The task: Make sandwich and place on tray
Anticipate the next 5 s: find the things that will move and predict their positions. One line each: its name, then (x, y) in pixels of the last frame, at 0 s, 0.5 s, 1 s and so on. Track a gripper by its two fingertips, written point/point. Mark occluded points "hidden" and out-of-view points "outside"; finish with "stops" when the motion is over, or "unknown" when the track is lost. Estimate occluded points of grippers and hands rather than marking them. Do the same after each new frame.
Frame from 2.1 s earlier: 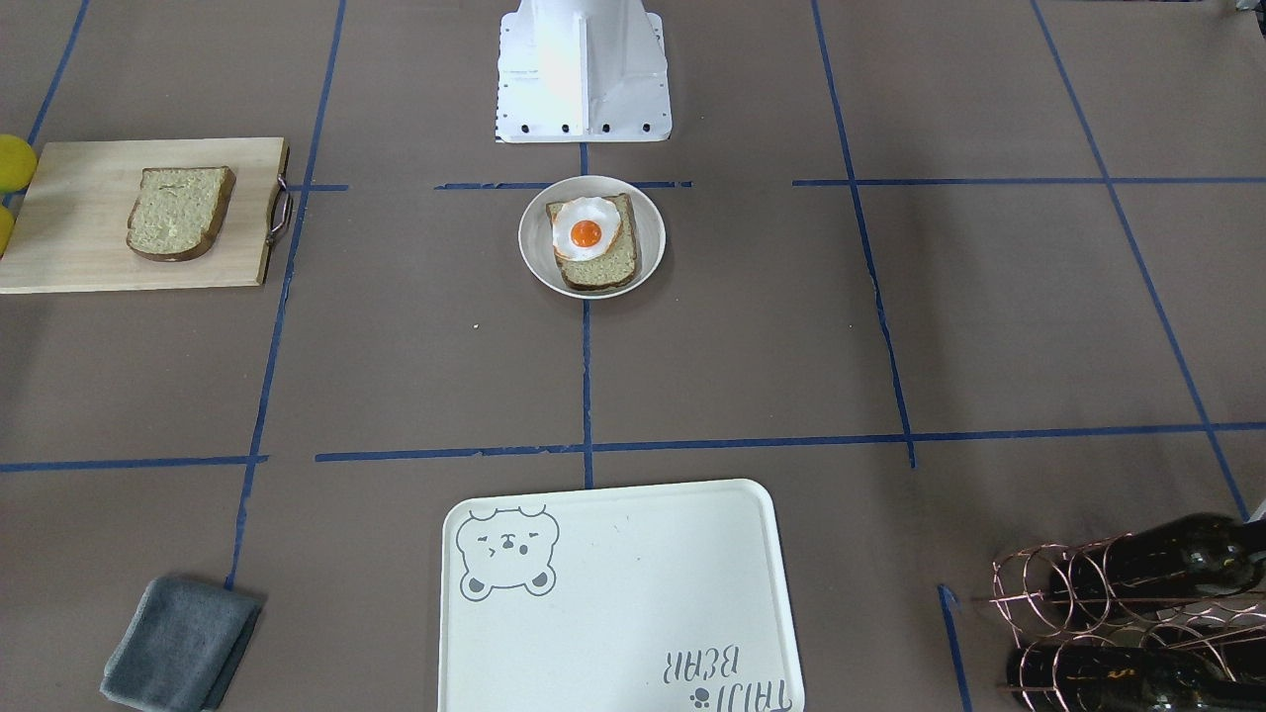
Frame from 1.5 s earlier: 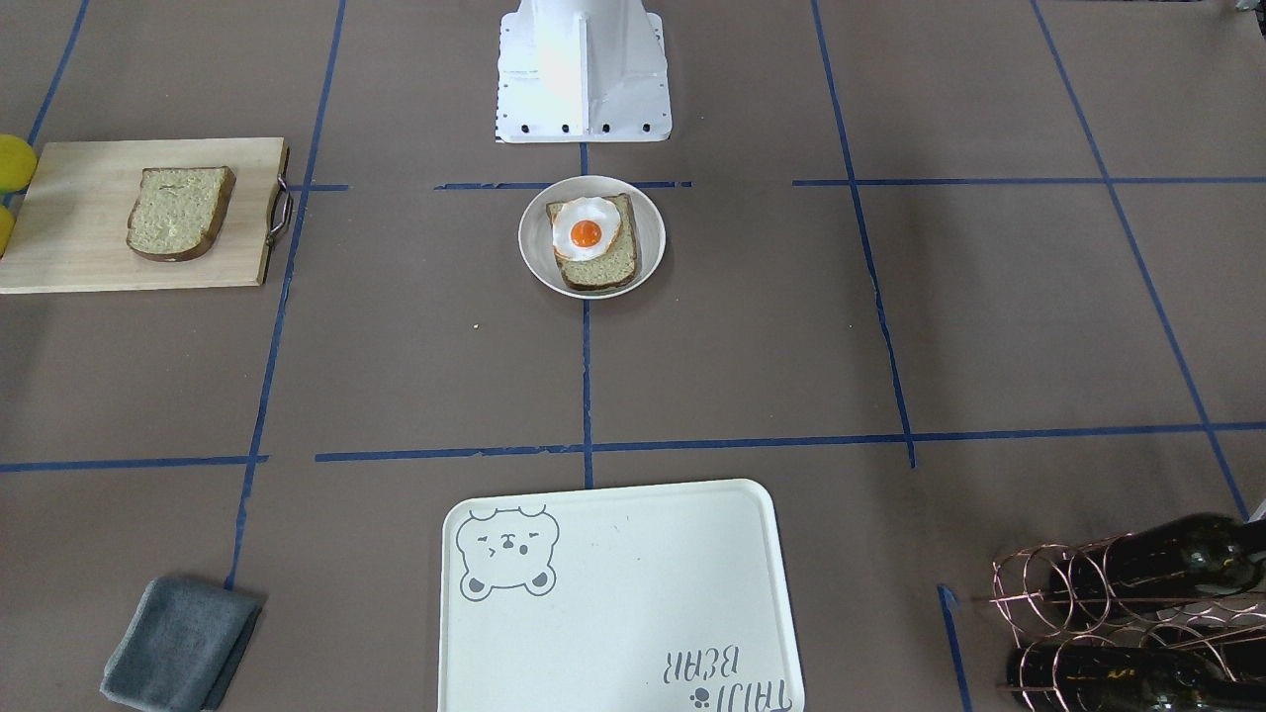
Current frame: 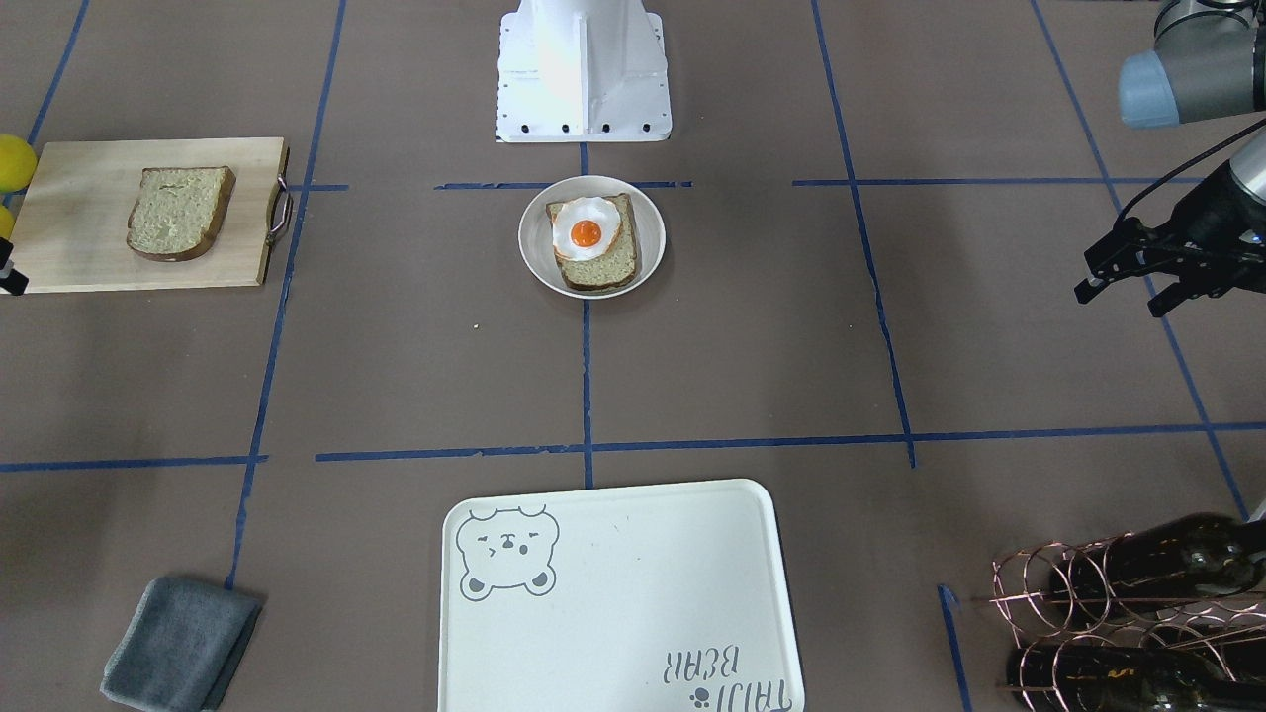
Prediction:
plain bread slice: (180, 212) (180, 212) (180, 212) (180, 212) (180, 212) (180, 212) (180, 212) (174, 210) (175, 208) (205, 208) (235, 208)
robot's left gripper: (1148, 312)/(1080, 298) (1072, 308)/(1008, 295) (1010, 307)/(947, 292) (997, 310)/(934, 295) stops
robot's right gripper: (18, 292)/outside (94, 237)/(26, 244) (111, 226)/(47, 234) (152, 232)/(90, 238) (160, 218)/(100, 222) (157, 209)/(101, 212) (160, 209)/(117, 212) (153, 212)/(129, 214) (146, 213)/(139, 214) (156, 209)/(149, 210) (195, 204)/(191, 205)

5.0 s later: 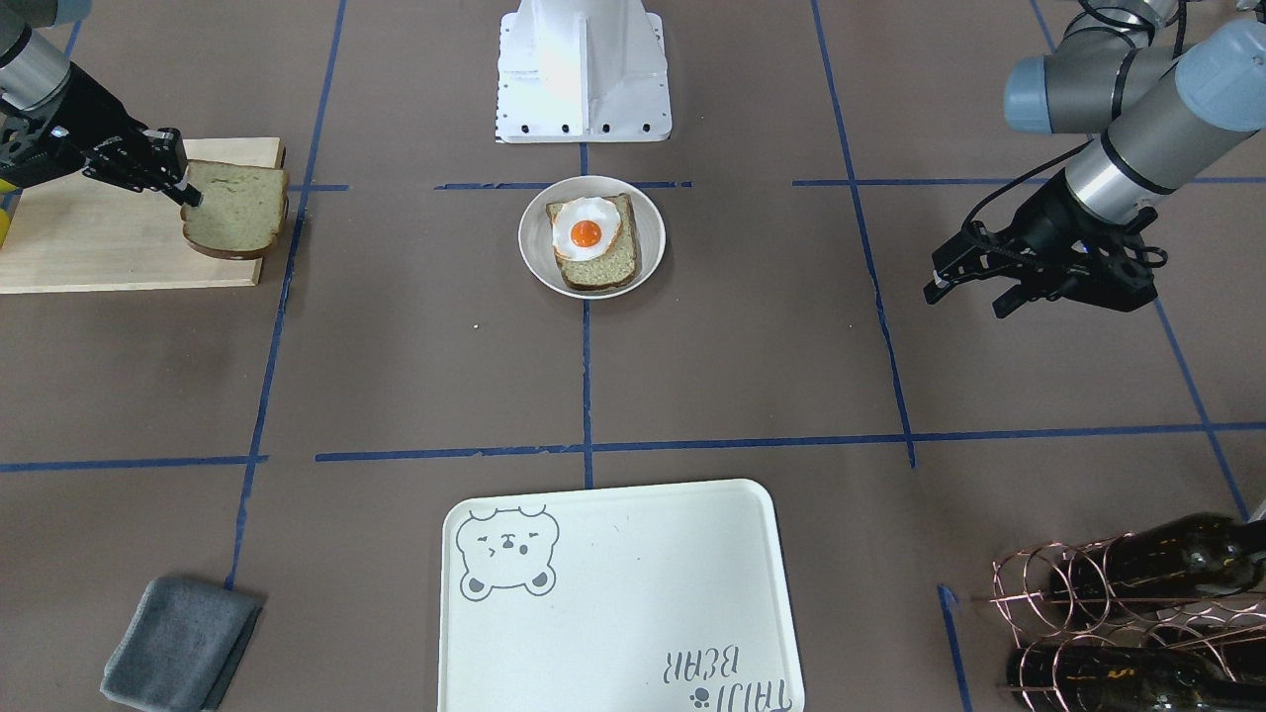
plain bread slice: (235, 208) (371, 217) (487, 223) (565, 222) (591, 222) (591, 223) (591, 223) (591, 223) (591, 223) (585, 223) (579, 222)
robot's left gripper: (992, 313)/(928, 299) (993, 314)/(929, 301) (993, 322)/(931, 309) (992, 326)/(930, 312) (976, 325)/(915, 311) (898, 316)/(838, 301) (785, 274)/(728, 264) (701, 233)/(653, 228) (662, 222)/(634, 220) (657, 227)/(637, 226) (647, 226)/(644, 226)
robot's right gripper: (195, 204)/(191, 205) (322, 217)/(318, 218) (482, 215)/(478, 216) (559, 212)/(555, 213) (561, 218)/(556, 220) (569, 227)/(519, 238) (514, 248)/(449, 251) (436, 267)/(361, 266) (414, 267)/(336, 268) stops

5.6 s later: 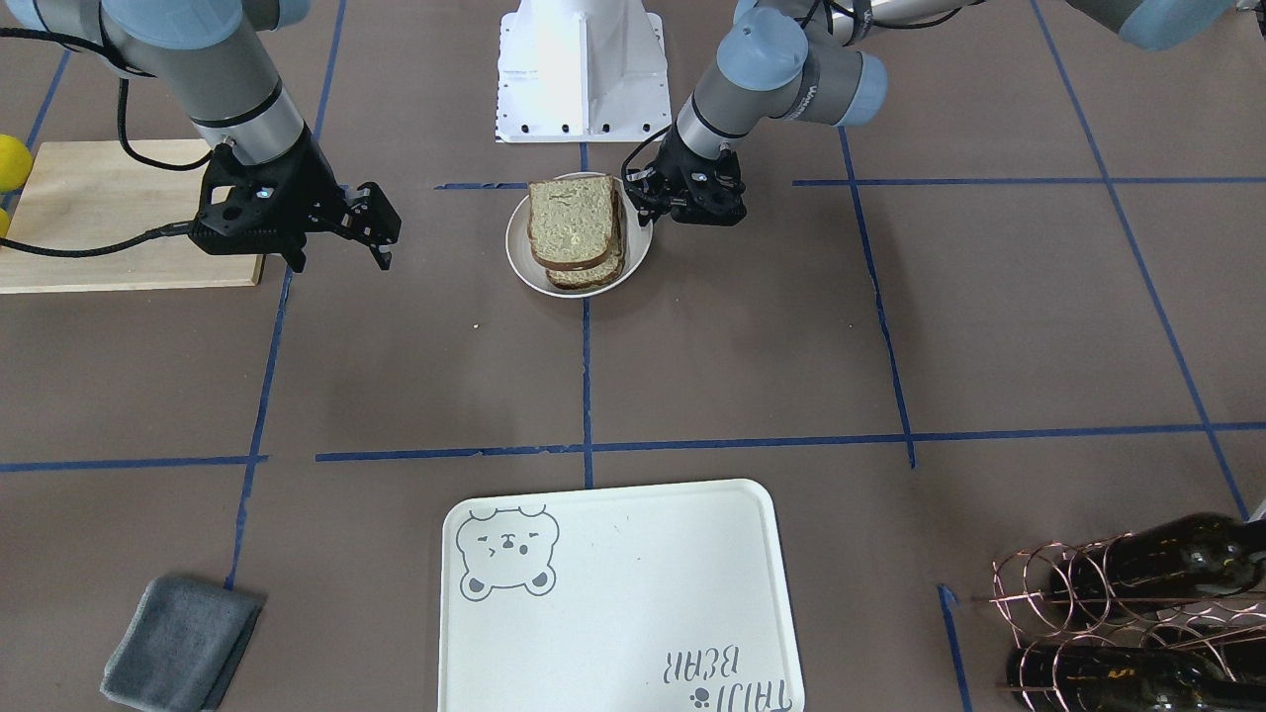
plain bread slice: (572, 222) (559, 259) (549, 301) (576, 411) (603, 522) (616, 571) (619, 595) (614, 602) stops
round white plate: (580, 235) (567, 272) (557, 313) (584, 419) (611, 526) (624, 575) (627, 598) stops
bread slice with egg topping: (582, 239) (570, 277) (561, 318) (589, 421) (617, 523) (627, 570) (629, 592) stops
robot's left gripper: (643, 221)/(640, 221) (637, 231)/(635, 231) (622, 275)/(620, 276) (618, 359)/(616, 361) (652, 451)/(650, 453) (663, 514)/(661, 516) (655, 525)/(653, 528) (656, 517)/(646, 534) (685, 496)/(671, 515) (755, 408)/(725, 430) (859, 335)/(796, 350)
robot's right gripper: (371, 261)/(292, 265) (324, 254)/(242, 262) (256, 250)/(170, 261) (162, 255)/(70, 270) (104, 267)/(11, 284) (97, 268)/(3, 286) (97, 271)/(3, 289) (95, 273)/(1, 291) (87, 274)/outside (41, 285)/outside outside

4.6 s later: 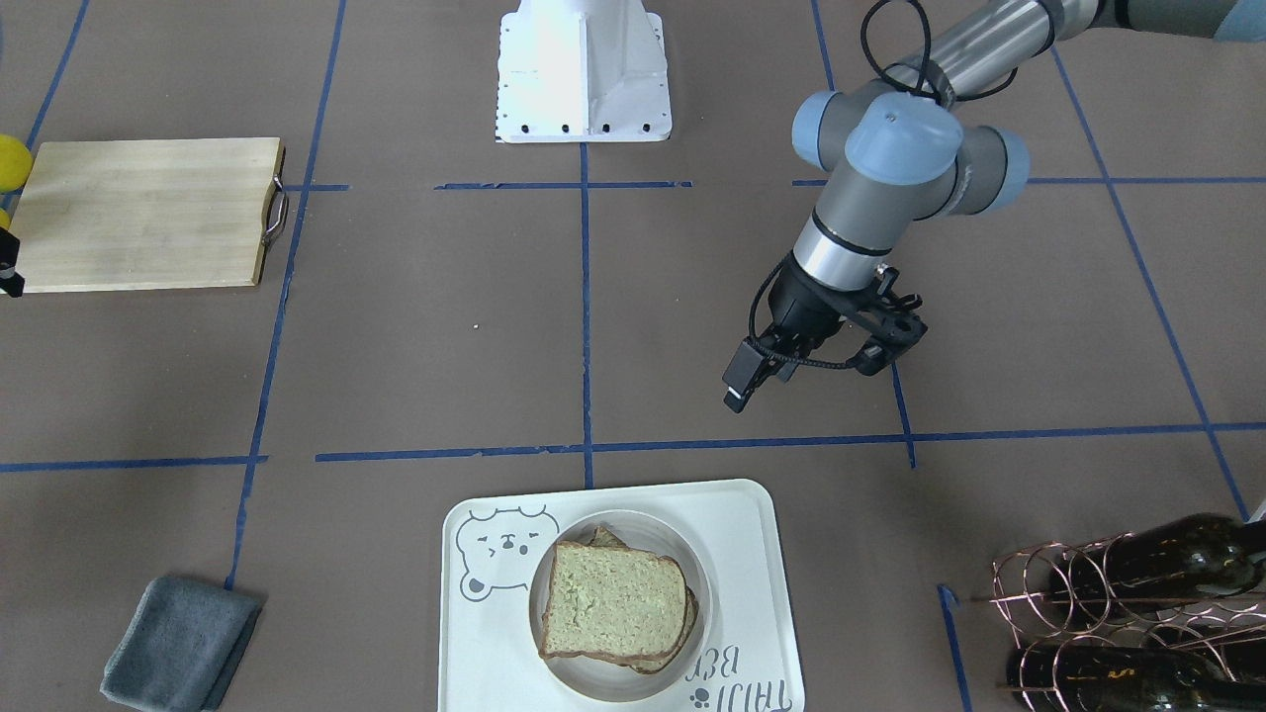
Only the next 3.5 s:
robot's left gripper: (772, 387)/(733, 412) (882, 334)/(816, 347) (1082, 342)/(999, 340) outside/(1182, 298) outside outside outside outside
robot's right gripper: (22, 290)/outside outside outside outside outside outside stops

